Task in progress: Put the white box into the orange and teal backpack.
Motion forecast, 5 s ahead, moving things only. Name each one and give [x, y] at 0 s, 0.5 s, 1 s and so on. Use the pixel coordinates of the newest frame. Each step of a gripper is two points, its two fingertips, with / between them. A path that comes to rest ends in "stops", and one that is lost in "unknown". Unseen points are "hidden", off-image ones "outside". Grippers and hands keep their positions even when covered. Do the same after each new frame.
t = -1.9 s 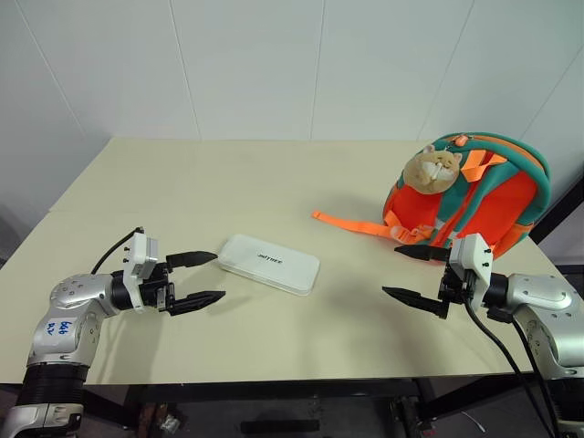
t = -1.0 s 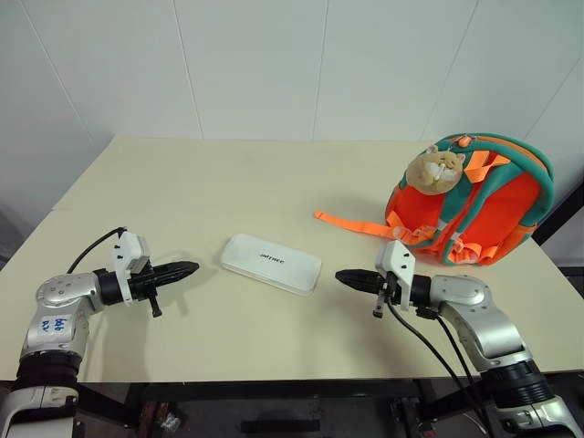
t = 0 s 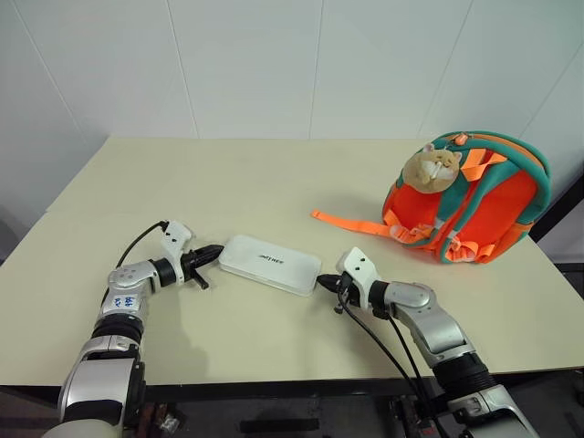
white box: [269, 265] [286, 275] [292, 278] [292, 278] [292, 278] [292, 278] [289, 276] [282, 278] [274, 279] [269, 276] [264, 276]
left gripper: [224, 246]/[224, 249] [234, 278]/[234, 282] [240, 285]/[240, 288] [226, 289]/[226, 292] [236, 286]/[240, 285] [246, 283]/[254, 278] [257, 278]/[268, 271] [257, 278]/[264, 272] [250, 280]/[255, 276] [244, 279]/[248, 275] [238, 279]/[243, 275]
right gripper: [317, 277]/[317, 280] [336, 274]/[336, 276] [343, 277]/[343, 280] [352, 283]/[352, 286] [345, 284]/[341, 285] [337, 286]/[331, 285] [328, 288]/[319, 286] [331, 290]/[319, 292] [367, 271]/[350, 280] [442, 235]/[414, 246] [485, 205]/[449, 216]

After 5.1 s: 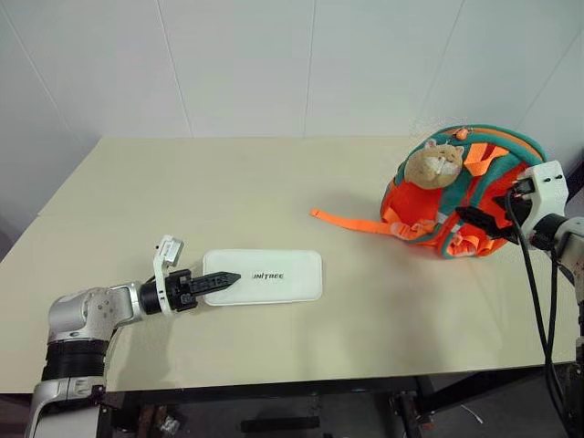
white box: [263, 276] [261, 276] [224, 249] [186, 222] [167, 220] [188, 191] [227, 197] [267, 206] [318, 214] hidden hidden
orange and teal backpack: [468, 200] [464, 195] [424, 202] [384, 208] [358, 244] [358, 246] [358, 248] [361, 248] [363, 248] [367, 254] [361, 254]
plush hamster zipper charm: [433, 167] [428, 165] [374, 169] [320, 172] [318, 225] [335, 227] [332, 230] [331, 229] [328, 229] [330, 238] [322, 240]
left gripper: [237, 279]/[242, 276] [235, 279]/[240, 276] [199, 256]/[203, 251] [163, 232]/[166, 227] [145, 232]/[148, 227] [155, 213]/[157, 207] [202, 213]/[204, 212] [253, 215]/[255, 220] [313, 219]/[315, 228] [341, 225]/[342, 235] [287, 207]/[287, 244]
right gripper: [492, 199]/[454, 210] [440, 193]/[417, 196] [386, 200]/[371, 199] [332, 206]/[325, 203] [357, 259]/[350, 259] [366, 260]/[360, 260] [362, 265]/[355, 265] [360, 267]/[354, 267] [357, 270]/[350, 270] [352, 275]/[346, 275] [348, 275]/[341, 275]

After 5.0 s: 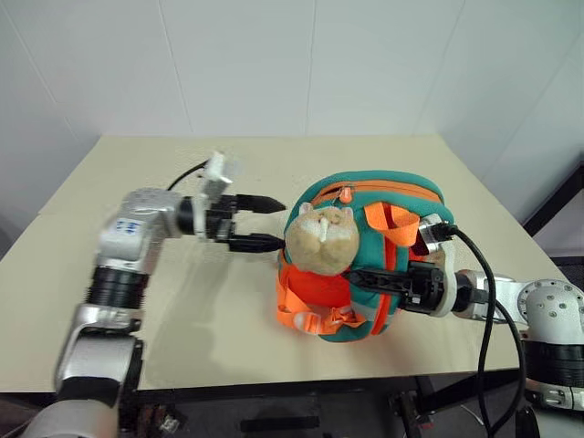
plush hamster zipper charm: [322, 240] [318, 243] [335, 240] [324, 244] [332, 250] [330, 248] [269, 228] [248, 243] [255, 275] stops
left gripper: [287, 207]/[287, 244] [297, 217]/[297, 258] [326, 218]/[334, 262] [312, 217]/[314, 262] [329, 223]/[329, 275] [329, 230]/[334, 253] [268, 211]/[273, 223] [247, 230]/[252, 237] [255, 266]/[260, 269] [235, 260]/[243, 279] [213, 252]/[224, 289]
right gripper: [348, 275]/[341, 275] [346, 277]/[339, 277] [348, 275]/[341, 275] [346, 277]/[339, 277] [345, 278]/[339, 278] [343, 278]/[336, 278] [339, 279]/[332, 279] [337, 278]/[331, 278] [337, 277]/[330, 277] [371, 274]/[365, 291] [416, 271]/[409, 310]

